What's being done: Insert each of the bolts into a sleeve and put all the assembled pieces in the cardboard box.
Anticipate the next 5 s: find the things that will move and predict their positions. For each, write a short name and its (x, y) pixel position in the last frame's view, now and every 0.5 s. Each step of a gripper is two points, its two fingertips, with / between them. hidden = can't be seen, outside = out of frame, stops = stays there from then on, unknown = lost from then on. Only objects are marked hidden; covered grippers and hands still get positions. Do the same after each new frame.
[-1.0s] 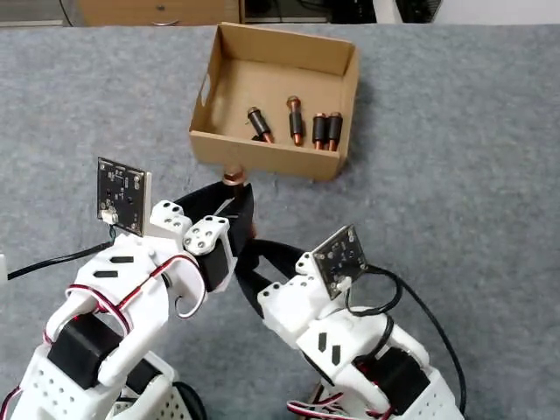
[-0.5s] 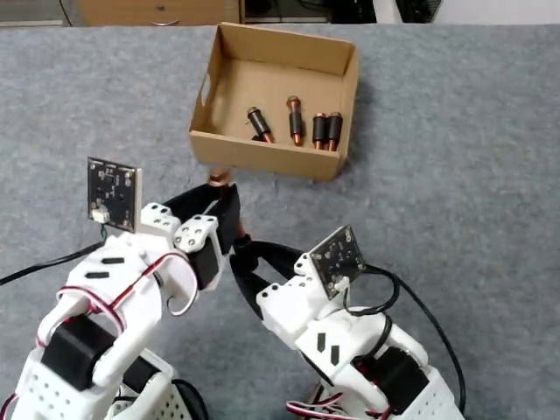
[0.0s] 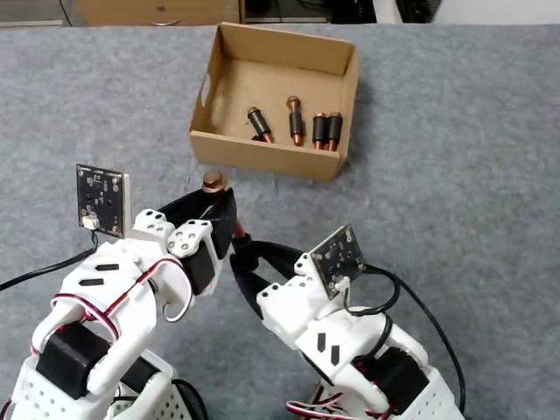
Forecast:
copper bolt: (227, 207) (236, 223) (249, 229) (262, 236) (303, 165) (352, 74) (320, 88) (306, 111) (306, 124) stops
black sleeve: (246, 252) (248, 253) (255, 247) (263, 241) (303, 167) (352, 75) hidden hidden (306, 119) stops
left gripper: (210, 190)/(231, 189) (219, 207)/(240, 208) (220, 212)/(249, 215) (222, 216)/(259, 223) (188, 238)/(223, 240) (145, 265)/(175, 260) (137, 268)/(164, 264) stops
right gripper: (232, 257)/(250, 242) (235, 261)/(251, 241) (243, 250)/(260, 234) (252, 240)/(269, 226) (290, 163)/(310, 154) (335, 70)/(360, 66) (311, 90)/(331, 88) (299, 112)/(317, 110) (295, 118)/(322, 115) (325, 81)/(365, 78) (364, 63)/(414, 59)

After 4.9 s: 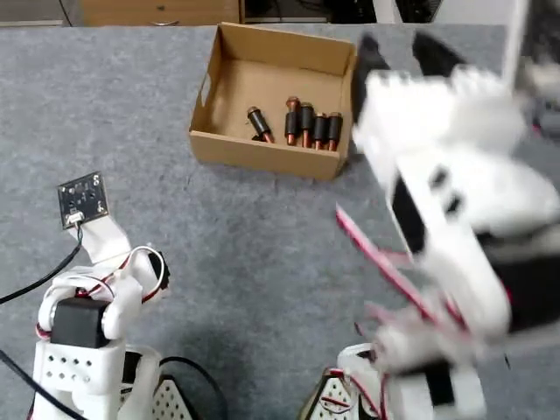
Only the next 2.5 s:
left gripper: (135, 270)/(162, 265) (143, 255)/(163, 249) (149, 270)/(167, 264) (149, 272)/(167, 267) (149, 275)/(168, 270) (150, 276)/(168, 272)
right gripper: (367, 34)/(418, 31) (353, 178)/(396, 171) (332, 226)/(364, 222) (331, 242)/(357, 238) (330, 257)/(349, 254) (329, 267)/(345, 263)

